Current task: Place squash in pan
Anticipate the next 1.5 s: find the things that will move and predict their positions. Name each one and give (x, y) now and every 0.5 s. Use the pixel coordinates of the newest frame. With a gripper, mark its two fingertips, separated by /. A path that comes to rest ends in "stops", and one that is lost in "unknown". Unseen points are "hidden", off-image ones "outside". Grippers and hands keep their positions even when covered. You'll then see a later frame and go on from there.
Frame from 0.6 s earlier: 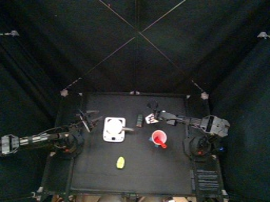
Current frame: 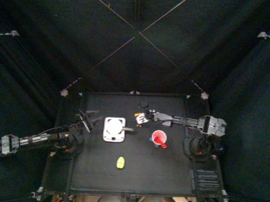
yellow toy squash: (139, 115) (125, 118) (120, 123) (115, 128)
robot's right gripper: (136, 119)/(142, 116) (121, 122)/(127, 118) (114, 125)/(120, 121) (112, 126)/(119, 121)

